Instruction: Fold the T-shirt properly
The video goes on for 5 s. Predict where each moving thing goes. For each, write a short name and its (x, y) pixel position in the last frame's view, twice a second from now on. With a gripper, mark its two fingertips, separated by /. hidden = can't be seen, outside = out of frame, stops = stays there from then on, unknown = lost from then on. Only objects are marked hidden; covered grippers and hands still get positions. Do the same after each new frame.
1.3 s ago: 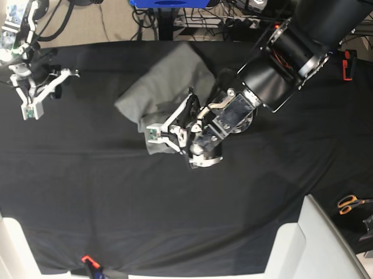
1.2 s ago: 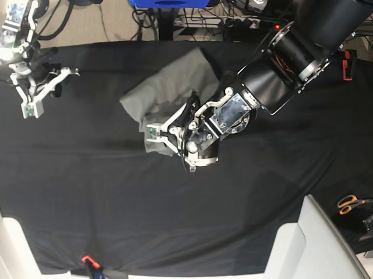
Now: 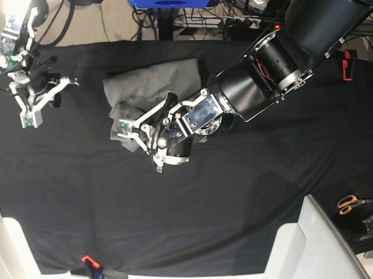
grey T-shirt: (156, 105) (154, 104) (152, 104) (152, 109) (153, 116) (153, 116) (153, 116) (153, 116) (153, 116) (154, 114) (154, 113)
robot's left gripper: (157, 127)/(158, 123) (153, 129)/(154, 124) (149, 126)/(150, 121) (148, 142)/(151, 125) (146, 189)/(151, 151) (153, 138)/(153, 138) (162, 89)/(162, 89) (170, 72)/(170, 72) (163, 79)/(163, 79) (168, 71)/(168, 71) (167, 66)/(167, 66)
robot's right gripper: (57, 108)/(56, 108) (57, 108)/(56, 108) (56, 108)/(56, 108) (56, 107)/(56, 107) (57, 104)/(57, 104) (92, 97)/(92, 97) (132, 91)/(132, 92) (125, 83)/(125, 83) (121, 137)/(121, 138) (130, 147)/(130, 148) (115, 156)/(115, 157)

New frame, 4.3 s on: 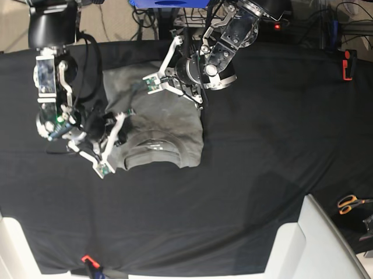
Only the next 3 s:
robot's left gripper: (168, 71)/(168, 71) (168, 67)/(168, 67) (169, 68)/(169, 68) (207, 28)/(207, 27) outside outside outside
robot's right gripper: (124, 144)/(124, 144) (126, 152)/(126, 152) (112, 160)/(112, 160) (51, 86)/(50, 86) (82, 2)/(82, 2) outside outside

